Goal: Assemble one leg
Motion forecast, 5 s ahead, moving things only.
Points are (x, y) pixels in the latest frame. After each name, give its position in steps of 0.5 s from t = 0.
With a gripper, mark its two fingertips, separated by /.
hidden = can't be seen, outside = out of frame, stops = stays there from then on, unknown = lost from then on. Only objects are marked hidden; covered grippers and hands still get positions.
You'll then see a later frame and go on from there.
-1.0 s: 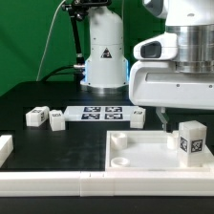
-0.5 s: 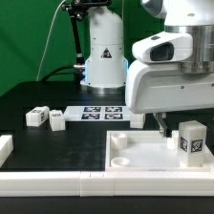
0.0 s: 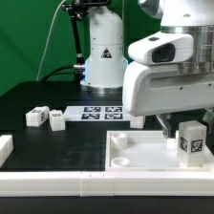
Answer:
gripper: (174, 136)/(200, 132) (179, 135)/(197, 133) (181, 134)/(200, 136) (186, 133)/(200, 138) (180, 131)/(206, 140) (172, 133)/(212, 137) (169, 137)/(209, 133) (177, 137)/(200, 134) (180, 136)/(199, 135) (182, 134)/(200, 137) (186, 133)/(198, 138)

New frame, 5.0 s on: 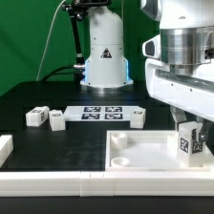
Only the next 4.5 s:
white table leg with tags: (191, 144) (191, 145) (191, 145) (191, 145) (190, 145) (183, 144) (174, 143) (170, 143) stops
white square tabletop: (155, 154) (155, 154) (155, 154) (155, 154) (154, 154) (149, 152) (143, 148) (141, 149) (141, 150) (141, 150)
gripper: (186, 133)/(198, 138) (179, 130)/(207, 141) (172, 134)/(212, 139) (171, 137)/(212, 136) (180, 138)/(198, 137) (181, 137)/(200, 137) (168, 133)/(185, 137) (156, 130)/(185, 140) (154, 130)/(188, 141) (153, 130)/(188, 142)

